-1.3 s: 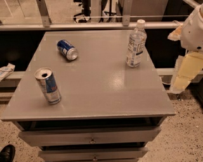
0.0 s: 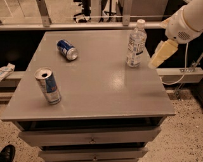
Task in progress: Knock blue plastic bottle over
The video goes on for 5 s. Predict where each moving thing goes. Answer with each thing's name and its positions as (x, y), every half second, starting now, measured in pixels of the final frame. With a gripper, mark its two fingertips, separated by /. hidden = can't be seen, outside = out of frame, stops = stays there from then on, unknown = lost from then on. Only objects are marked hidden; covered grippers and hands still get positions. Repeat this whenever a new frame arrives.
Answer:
clear plastic bottle with blue label: (136, 45) (136, 45) (136, 45) (136, 45) (123, 49) (108, 59) (101, 76) (93, 93) (90, 101) (91, 95) (90, 97)
robot gripper: (151, 66)/(160, 25) (142, 60)/(156, 24) (135, 57)/(149, 26) (129, 58)/(140, 28) (122, 59)/(130, 28) (116, 60)/(122, 27) (115, 63)/(119, 29) (114, 66)/(116, 30) (116, 69)/(117, 34) (121, 70)/(121, 35) (126, 68)/(126, 33)

